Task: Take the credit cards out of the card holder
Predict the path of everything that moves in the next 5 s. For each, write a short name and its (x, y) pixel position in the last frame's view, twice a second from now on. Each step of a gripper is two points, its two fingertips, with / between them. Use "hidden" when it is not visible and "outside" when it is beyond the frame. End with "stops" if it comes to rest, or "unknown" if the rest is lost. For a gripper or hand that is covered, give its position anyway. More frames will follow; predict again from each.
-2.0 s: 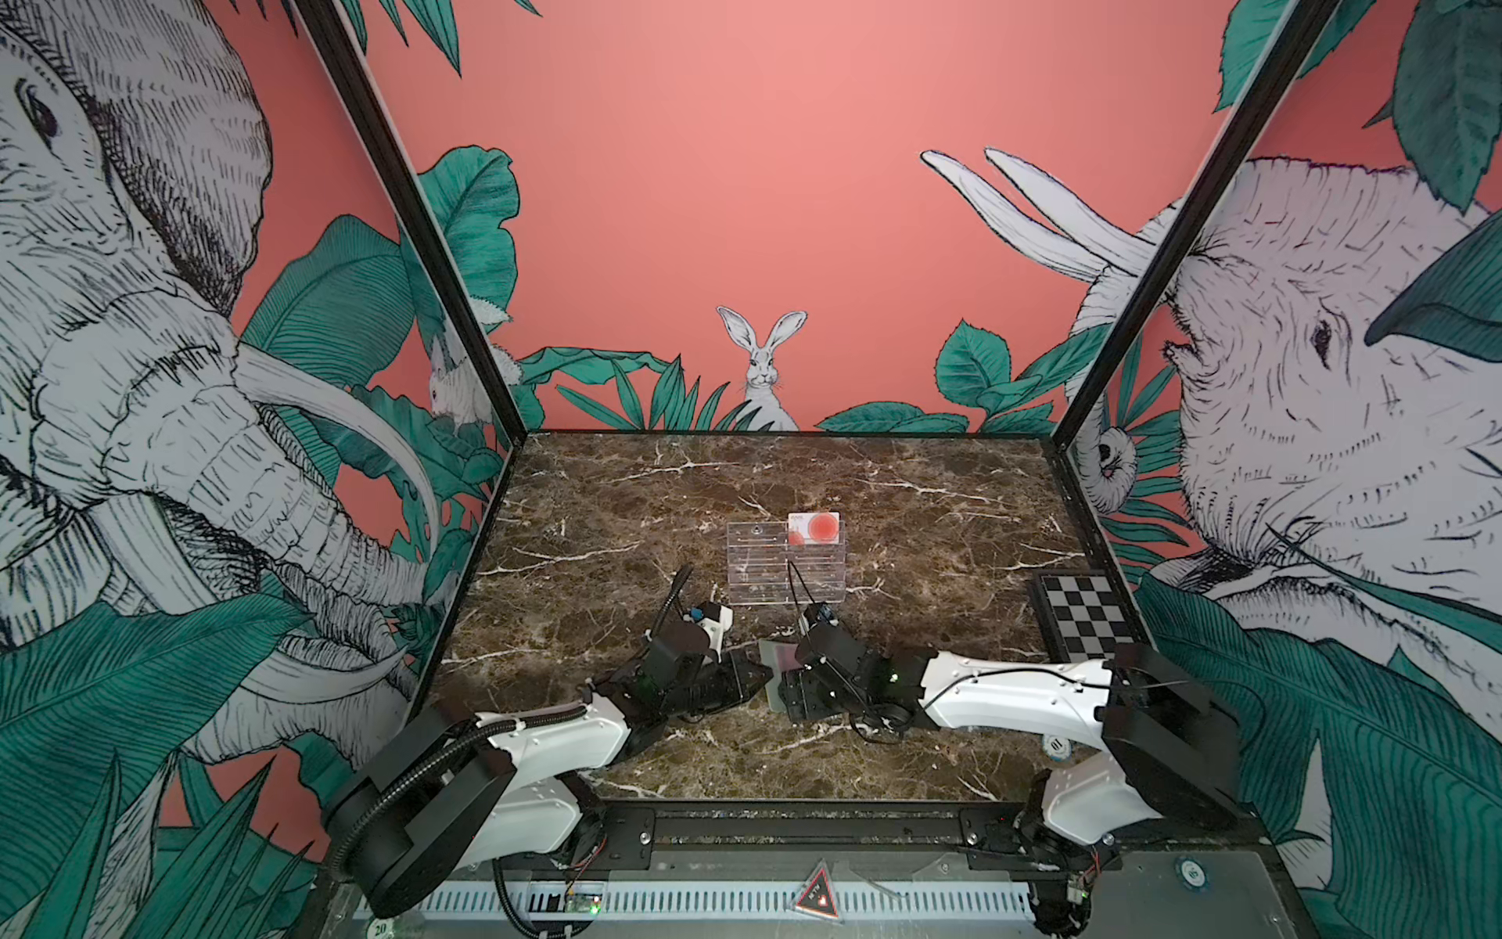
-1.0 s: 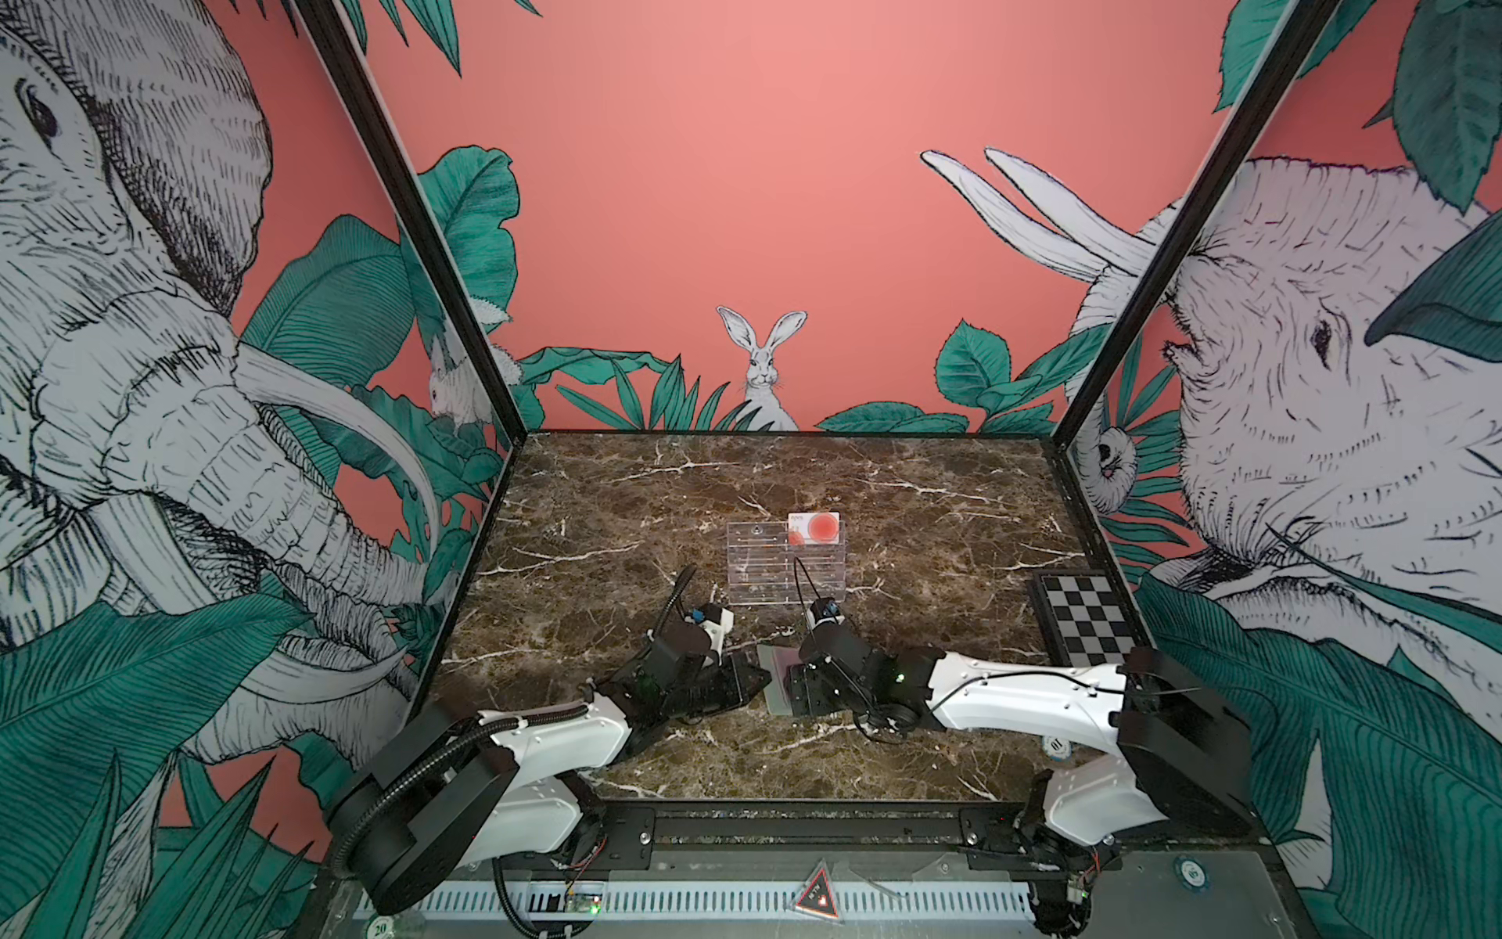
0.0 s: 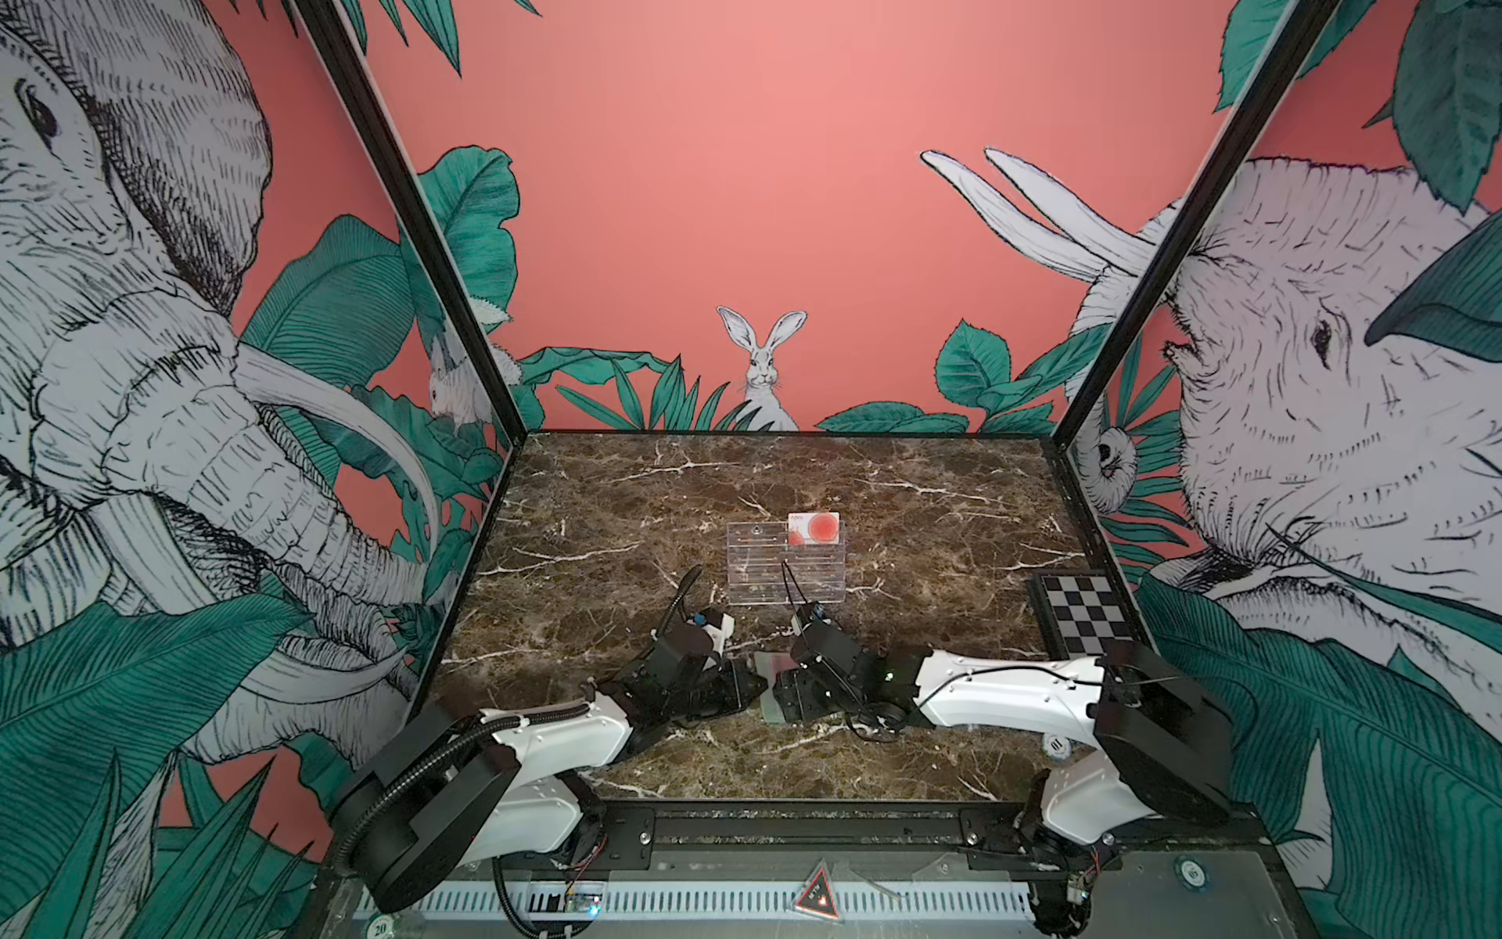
robot's left gripper: (768, 686)/(768, 686) (768, 686)/(768, 686) (768, 686)/(768, 686) (768, 687)/(768, 687) (768, 688)/(768, 688) (766, 687)/(769, 686) (746, 663)/(779, 661) (792, 675)/(812, 670) (802, 684)/(816, 680) stops
robot's right gripper: (775, 693)/(817, 681) (775, 696)/(816, 685) (773, 694)/(814, 684) (779, 689)/(819, 680) (791, 684)/(832, 676) (840, 673)/(883, 670) (848, 663)/(880, 662) (844, 669)/(844, 669) stops

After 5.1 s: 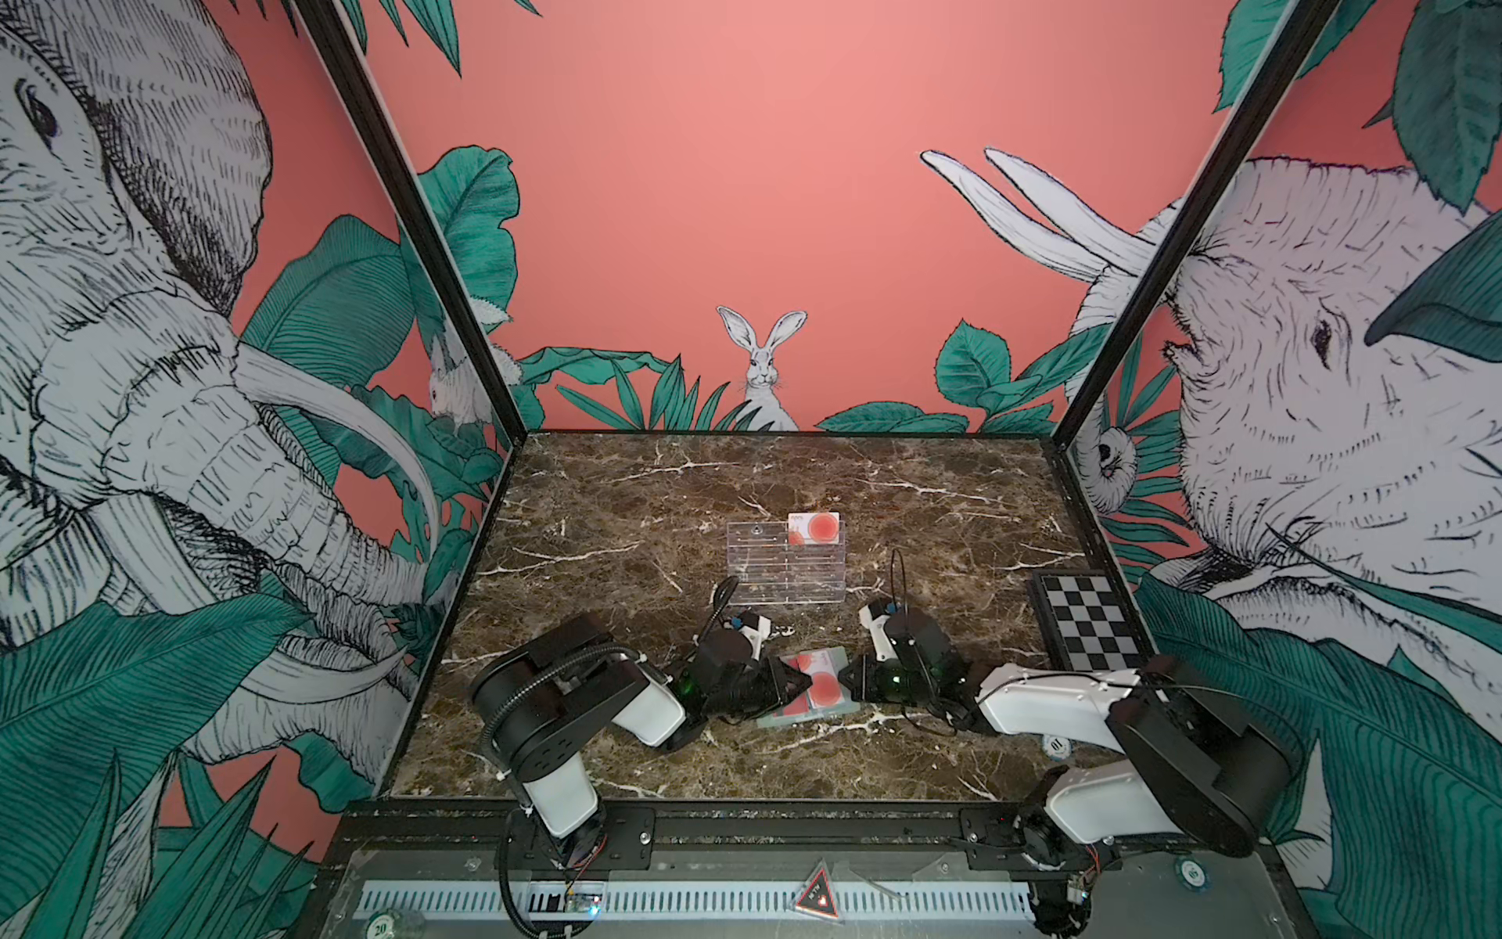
white card with red circles: (821, 681) (819, 681) (817, 681) (815, 681) (814, 681) (814, 681) (806, 681) (793, 669) (795, 652) (813, 617) (824, 588)
robot's left gripper: (807, 685)/(812, 682) (805, 684)/(807, 683) (805, 683)/(805, 683) (799, 685)/(804, 683) (801, 685)/(807, 682) (806, 682)/(806, 682) (798, 681)/(798, 681) (787, 668)/(787, 668) (788, 654)/(788, 654) (809, 621)/(809, 621) (815, 592)/(815, 592)
robot's right gripper: (838, 679)/(839, 679) (838, 679)/(838, 679) (838, 679)/(839, 679) (838, 679)/(839, 679) (838, 679)/(839, 679) (838, 679)/(839, 679) (842, 682)/(843, 682) (853, 686)/(854, 686) (848, 653)/(884, 653) (857, 607)/(894, 610) (852, 550)/(875, 560)

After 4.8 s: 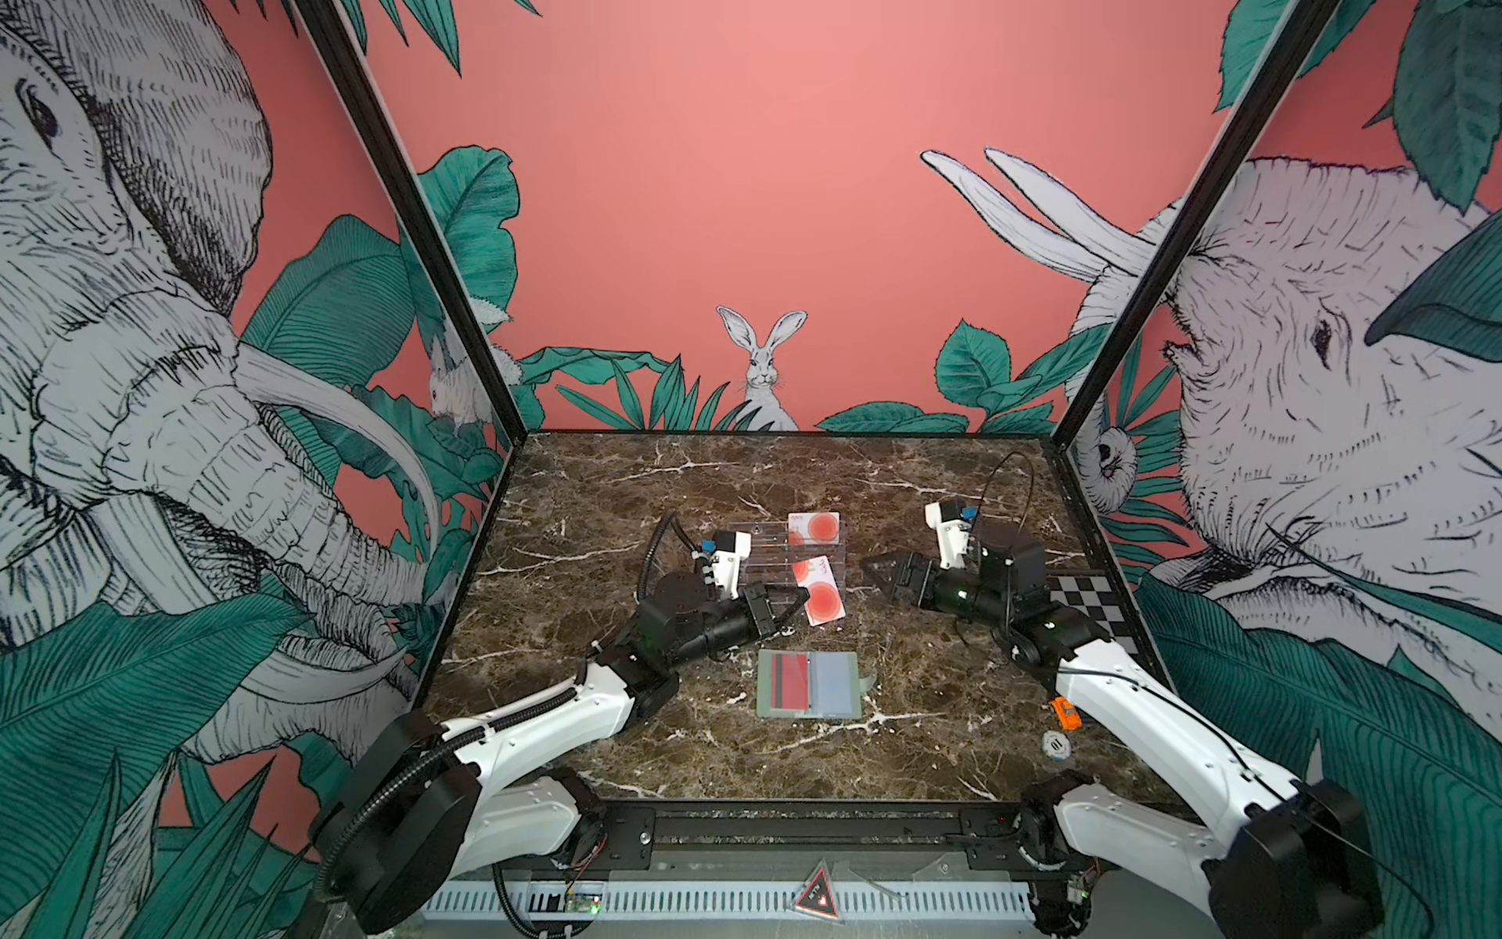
white card with red circles: (819, 589) (832, 586) (839, 583) (843, 577) (845, 573) (848, 580) (856, 590) (865, 594) (868, 600) (873, 602) (880, 586)
robot's left gripper: (808, 595)/(808, 595) (824, 592)/(824, 592) (827, 585)/(827, 585) (833, 577)/(833, 577) (833, 578)/(834, 577) (818, 581)/(836, 568) (751, 559)/(794, 560) (683, 566)/(737, 576) (646, 590)/(705, 604) (610, 600)/(673, 620) (584, 613)/(650, 638)
robot's right gripper: (862, 564)/(892, 572) (848, 546)/(865, 554) (845, 551)/(853, 556) (847, 561)/(851, 565) (848, 562)/(848, 562) (848, 569)/(848, 569) (855, 574)/(855, 574) stops

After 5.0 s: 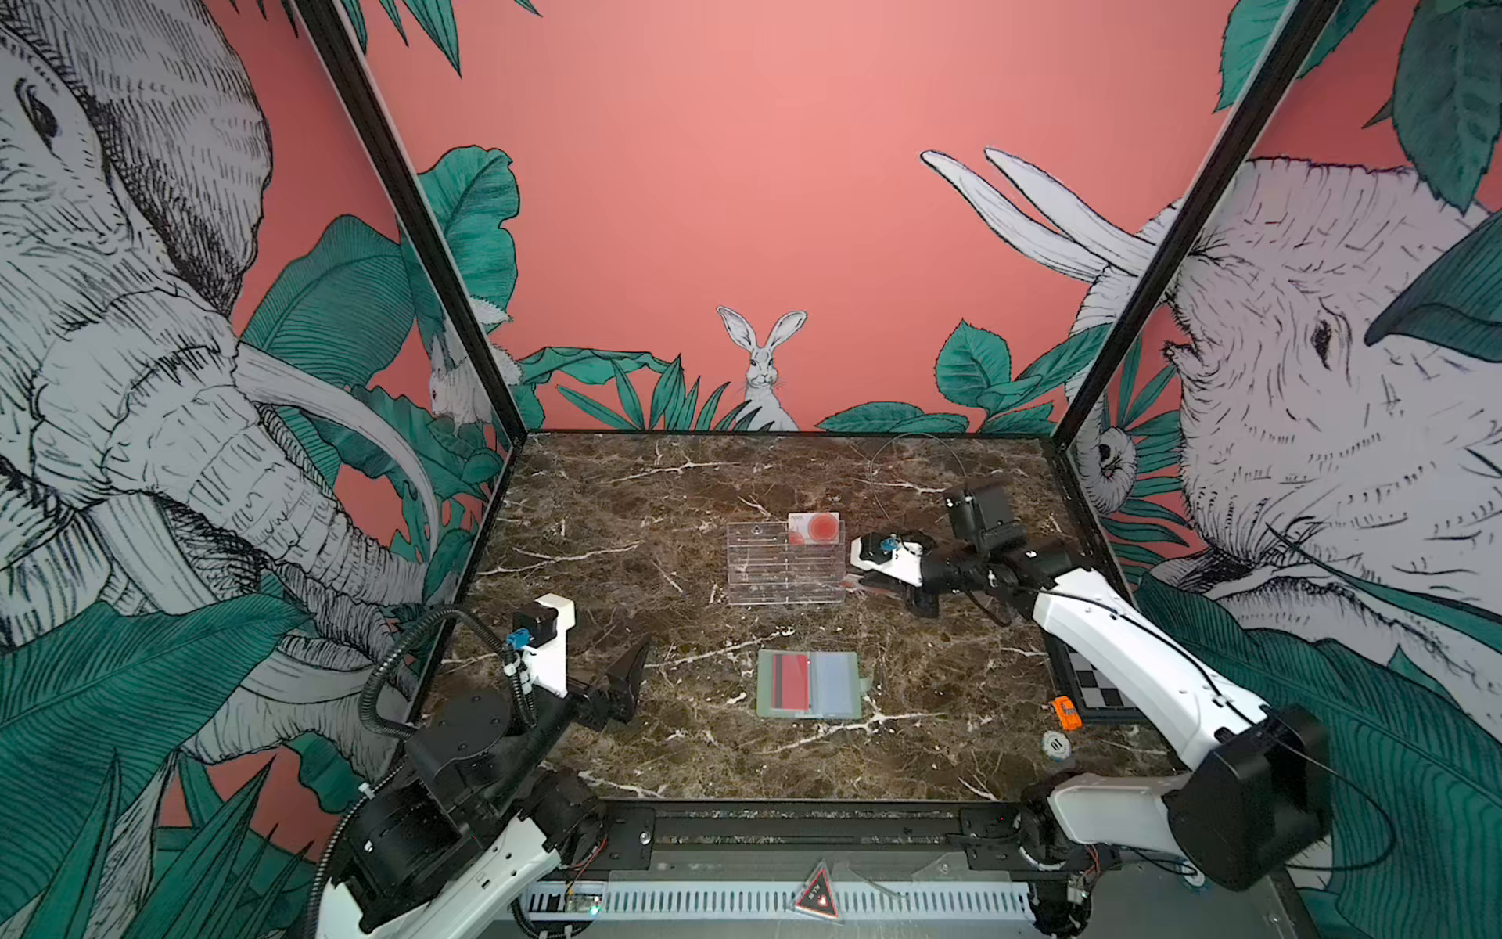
white card with red circles: (880, 585) (846, 553) (821, 531) (818, 531) stops
robot's right gripper: (859, 582)/(859, 581) (836, 551)/(836, 551) (821, 527)/(821, 526) (808, 518)/(808, 518) (802, 510)/(802, 509) (803, 515)/(803, 514) (804, 516)/(804, 515) (804, 517)/(804, 517) (803, 522)/(803, 522) (801, 521)/(799, 507) (800, 498)/(800, 481)

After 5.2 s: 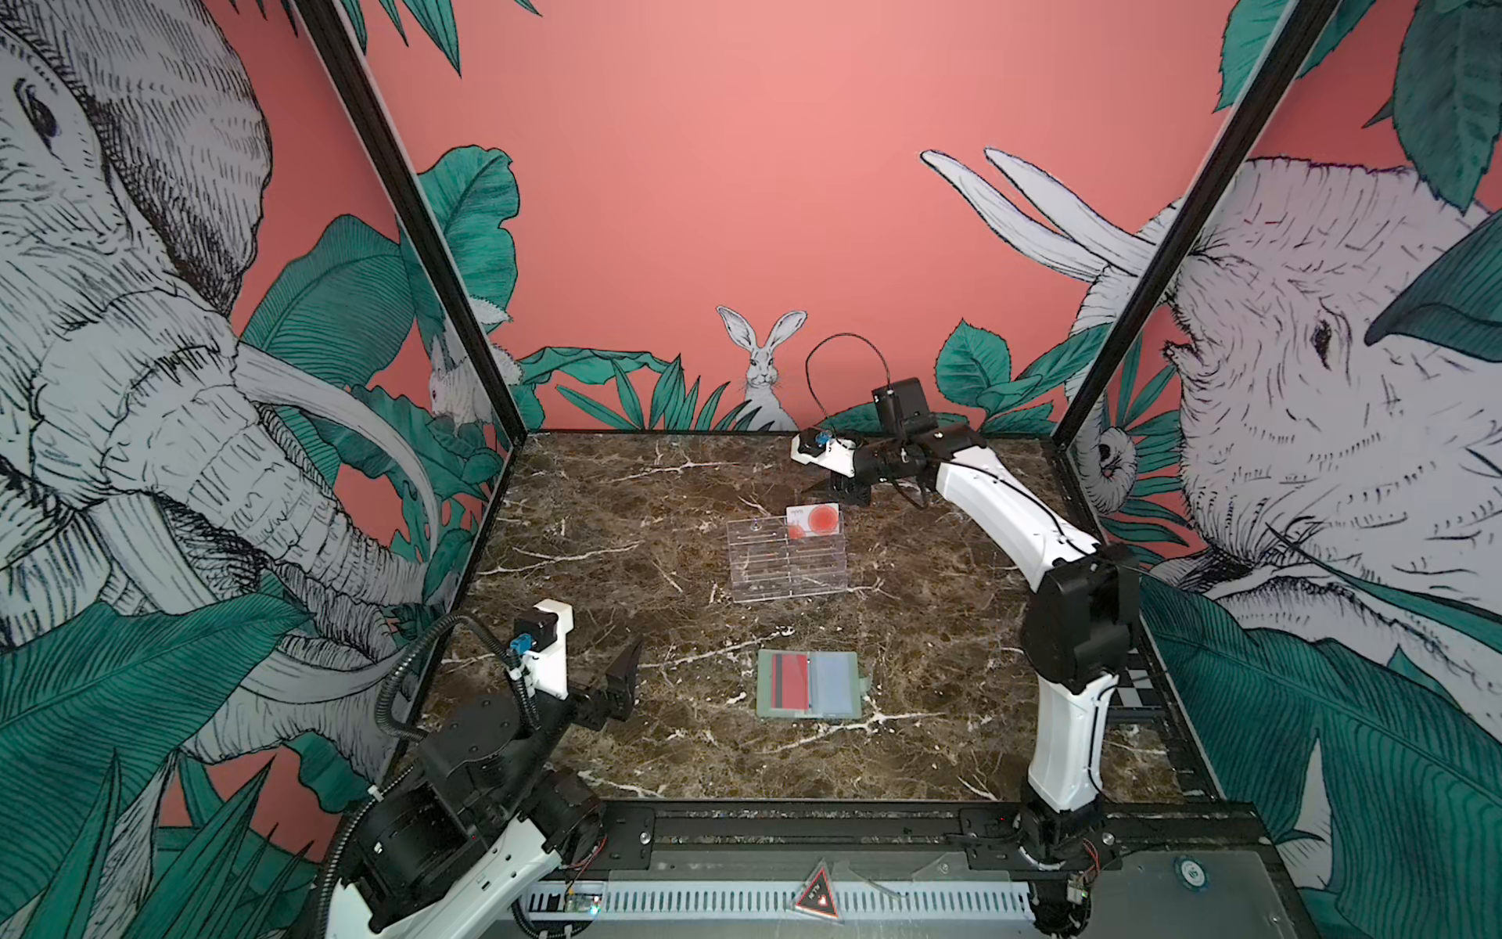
robot's left gripper: (573, 618)/(641, 639) (581, 619)/(647, 638) (654, 630)/(710, 641) (705, 666)/(746, 664) (731, 684)/(759, 675) (745, 685)/(766, 675) (746, 694)/(766, 683) (757, 690)/(771, 682) (764, 689)/(770, 686) (772, 678)/(772, 678) (772, 675)/(772, 675)
robot's right gripper: (803, 491)/(805, 468) (886, 443)/(933, 420) (950, 468)/(988, 479) (924, 547)/(947, 558) (874, 615)/(893, 621) (851, 637)/(864, 640) (851, 642)/(861, 644) (852, 650)/(860, 652) (852, 652)/(860, 653) (854, 650)/(876, 652) (845, 638)/(886, 639)

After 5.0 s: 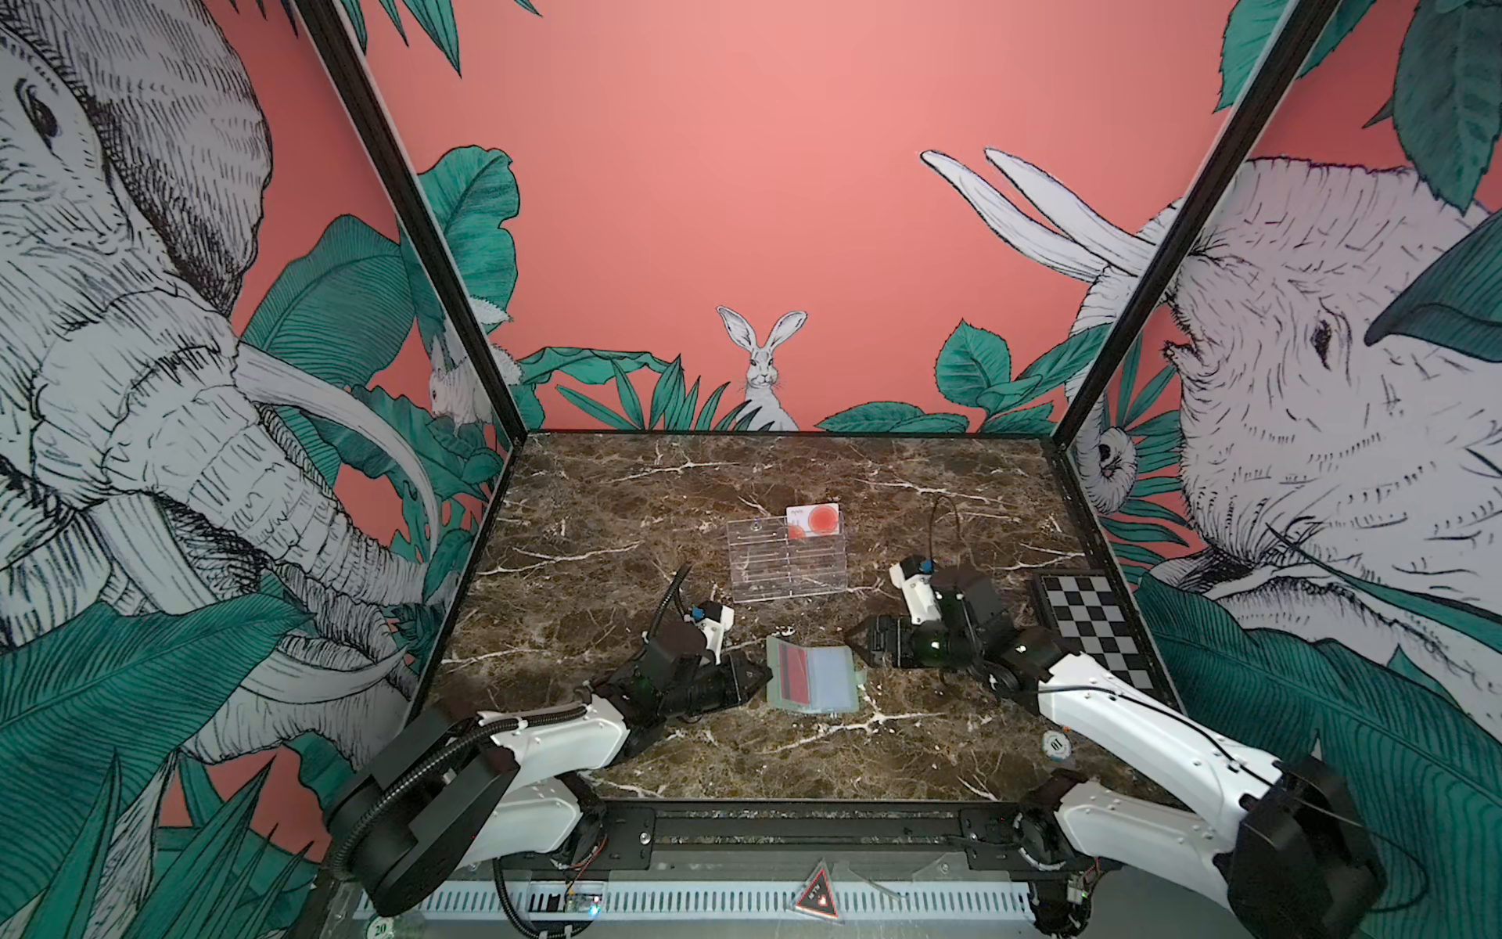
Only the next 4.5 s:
robot's right gripper: (845, 638)/(886, 639) (783, 671)/(830, 658) (777, 679)/(825, 665) stops

